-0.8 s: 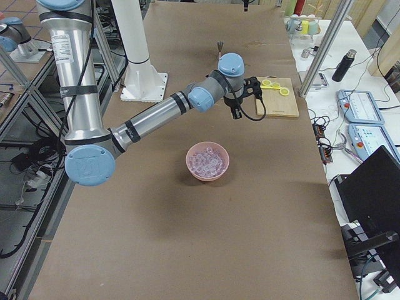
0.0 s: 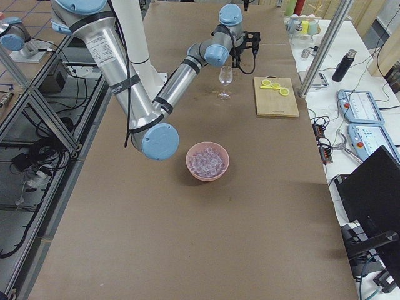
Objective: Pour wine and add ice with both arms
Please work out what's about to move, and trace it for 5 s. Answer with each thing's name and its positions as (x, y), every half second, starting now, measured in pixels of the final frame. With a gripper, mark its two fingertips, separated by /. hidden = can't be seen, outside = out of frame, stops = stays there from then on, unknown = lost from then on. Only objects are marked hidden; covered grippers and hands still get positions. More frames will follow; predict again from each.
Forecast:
clear ice cube: (236, 67) (232, 66) (228, 65) (225, 64) (226, 67) (227, 71) (226, 80) stops
robot's left gripper: (246, 4)/(245, 12) (245, 5)/(244, 13) (245, 4)/(244, 12) (245, 4)/(244, 12) (245, 4)/(244, 13) (245, 2)/(245, 10) outside/(242, 2) outside outside outside outside
robot's right gripper: (238, 63)/(238, 68) (231, 57)/(231, 61) (229, 61)/(228, 65) (228, 62)/(227, 66) (228, 60)/(228, 66) (230, 58)/(230, 72) (229, 78)/(231, 91) (233, 121)/(238, 136) (221, 175)/(225, 194) (211, 196)/(213, 218) (209, 200)/(209, 223)

